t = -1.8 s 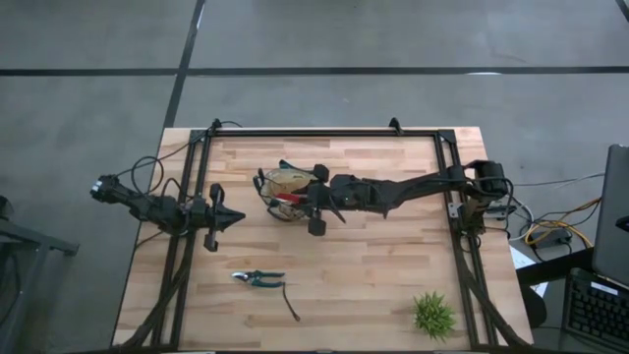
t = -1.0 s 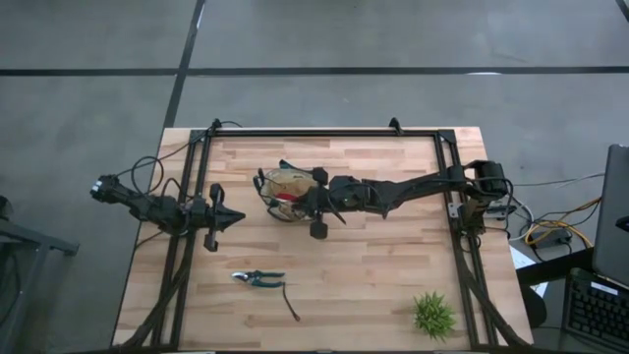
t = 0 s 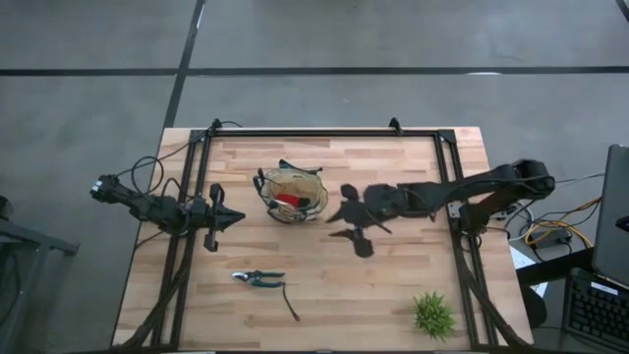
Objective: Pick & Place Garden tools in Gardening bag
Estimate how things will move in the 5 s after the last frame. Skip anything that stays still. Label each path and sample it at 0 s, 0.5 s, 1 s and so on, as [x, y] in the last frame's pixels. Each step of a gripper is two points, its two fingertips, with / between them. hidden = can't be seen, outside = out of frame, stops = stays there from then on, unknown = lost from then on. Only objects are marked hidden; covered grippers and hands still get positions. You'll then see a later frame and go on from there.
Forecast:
green pruning shears: [258, 278] [258, 278] [258, 278] [258, 278] [258, 278] [258, 278] [261, 278] [272, 272] [291, 255] [295, 253] [298, 251]
robot's left gripper: [245, 216]/[245, 217] [244, 210]/[244, 211] [244, 212]/[244, 213] [260, 238]/[260, 239] [280, 268]/[280, 276] [274, 282]/[273, 293] [274, 287]/[274, 291] [291, 280]/[292, 283] [308, 259]/[309, 263] [314, 258]/[314, 262] [318, 256]/[318, 260]
robot's right gripper: [329, 235]/[327, 224] [346, 253]/[343, 242] [344, 253]/[342, 244] [344, 252]/[341, 244] [343, 251]/[341, 245] [343, 250]/[342, 246] [343, 251]/[342, 245] [349, 266]/[346, 261] [342, 283]/[340, 278] [340, 287]/[337, 279] [338, 281]/[337, 276]

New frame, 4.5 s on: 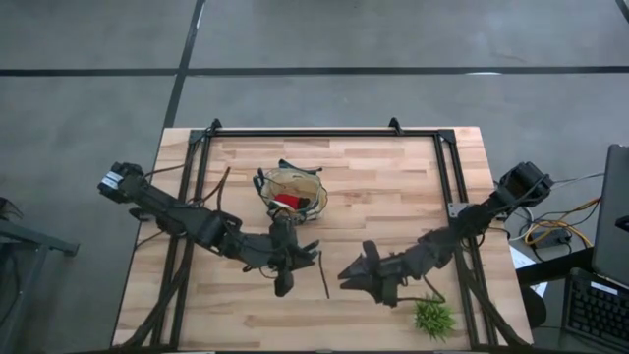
green pruning shears: [295, 253] [298, 251] [301, 250] [304, 249] [305, 248] [305, 247] [303, 247] [300, 244] [304, 243] [344, 246] [353, 234]
robot's left gripper: [314, 258]/[314, 262] [318, 256]/[318, 260] [321, 254]/[322, 258] [325, 253]/[325, 257] [324, 254]/[325, 258] [324, 254]/[325, 258] [322, 256]/[322, 260] [316, 247]/[317, 252] [327, 248]/[328, 253] [327, 240]/[329, 252] [318, 234]/[321, 249]
robot's right gripper: [340, 287]/[337, 279] [338, 281]/[337, 276] [336, 281]/[336, 276] [330, 280]/[330, 276] [307, 270]/[306, 268] [303, 265]/[302, 265] [309, 263]/[309, 263] [335, 259]/[335, 259] [350, 239]/[350, 239] [346, 231]/[346, 231] [350, 220]/[350, 220]

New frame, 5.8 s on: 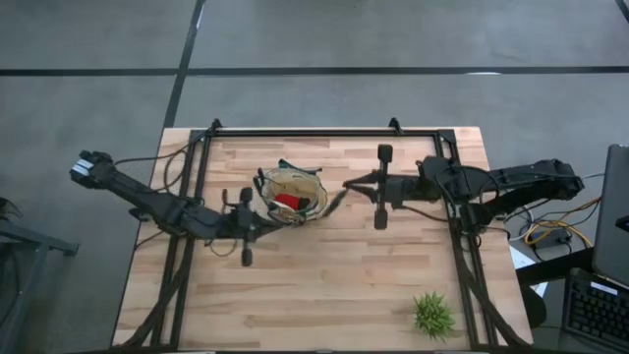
green pruning shears: [333, 206] [340, 191] [340, 189] [337, 186] [333, 184] [329, 186] [327, 190] stops
robot's left gripper: [284, 225]/[284, 226] [261, 216]/[261, 217] [248, 214]/[248, 215] stops
robot's right gripper: [345, 185]/[345, 185] [343, 166]/[343, 166] [342, 163]/[342, 163] [336, 161]/[336, 161] [329, 161]/[329, 161] [324, 162]/[324, 162] [322, 173]/[322, 173] [318, 172]/[318, 172] [317, 175]/[317, 175] [305, 173]/[305, 173] [310, 180]/[310, 179]

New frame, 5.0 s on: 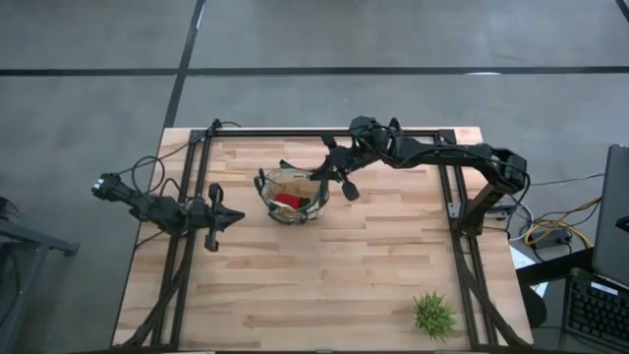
robot's right gripper: [310, 180]/[310, 179] [314, 183]/[314, 183] [313, 189]/[312, 186] [336, 186]/[332, 177] [382, 185]/[380, 180] [395, 194]/[395, 194] [395, 203]/[395, 203] [404, 205]/[404, 205] stops

